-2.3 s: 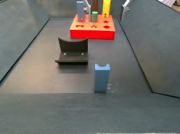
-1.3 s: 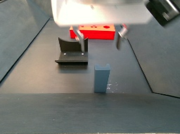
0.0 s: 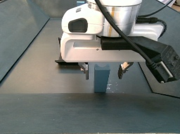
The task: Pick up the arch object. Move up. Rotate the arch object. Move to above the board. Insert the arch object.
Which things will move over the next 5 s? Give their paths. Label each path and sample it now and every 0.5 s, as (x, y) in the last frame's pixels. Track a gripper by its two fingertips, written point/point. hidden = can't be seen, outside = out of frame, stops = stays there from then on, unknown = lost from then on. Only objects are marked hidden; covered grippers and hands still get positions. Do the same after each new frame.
blue arch block: (102, 78) (104, 76) (105, 79) (107, 76) (108, 61) (114, 35) (117, 13) (118, 2) stops
gripper: (90, 77)/(117, 77) (97, 76)/(110, 75) (99, 78)/(112, 77) (99, 76)/(113, 75) (101, 60)/(115, 60) (108, 32)/(122, 32) (111, 7)/(124, 8) outside outside outside/(123, 0) outside/(122, 0)

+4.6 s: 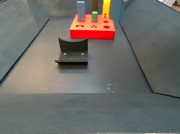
blue arch block: (118, 3) (118, 3) (118, 3) (118, 2) (118, 2) (118, 2) (118, 2) (118, 3) (118, 8) (116, 22) (114, 36)
gripper: outside/(123, 0) outside/(122, 0) outside/(120, 0) outside/(118, 0) outside outside outside outside (124, 5)/(112, 4) (120, 23)/(110, 23) (117, 36)/(108, 36)

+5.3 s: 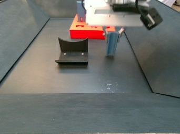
gripper: (116, 42)/(107, 42) (121, 40)/(101, 40) (125, 27)/(103, 27) (123, 26)/(104, 30) (121, 25)/(106, 31) (118, 24)/(110, 32) (114, 24)/(114, 33) (111, 24)/(118, 33) (107, 24)/(122, 33) (105, 25)/(124, 32) (103, 26)/(125, 30)

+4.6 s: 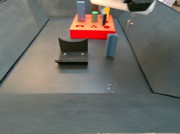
blue arch block: (112, 46) (112, 46) (112, 46) (112, 46) (113, 46) (113, 33) (113, 21) hidden hidden hidden hidden
gripper: (105, 25)/(124, 31) (103, 27)/(125, 30) (103, 28)/(125, 28) (103, 36)/(124, 36) (106, 45)/(118, 45) (106, 37)/(115, 38) (106, 23)/(116, 23) (106, 5)/(118, 6) outside outside outside

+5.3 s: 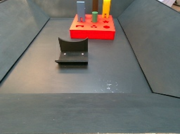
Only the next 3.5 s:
blue arch block: hidden hidden hidden (87, 2) (82, 10) (80, 15) (80, 18) (82, 22)
gripper: outside outside outside outside (79, 8)/(87, 8) (75, 14)/(82, 15) (79, 17)/(86, 17) (79, 24)/(85, 24)

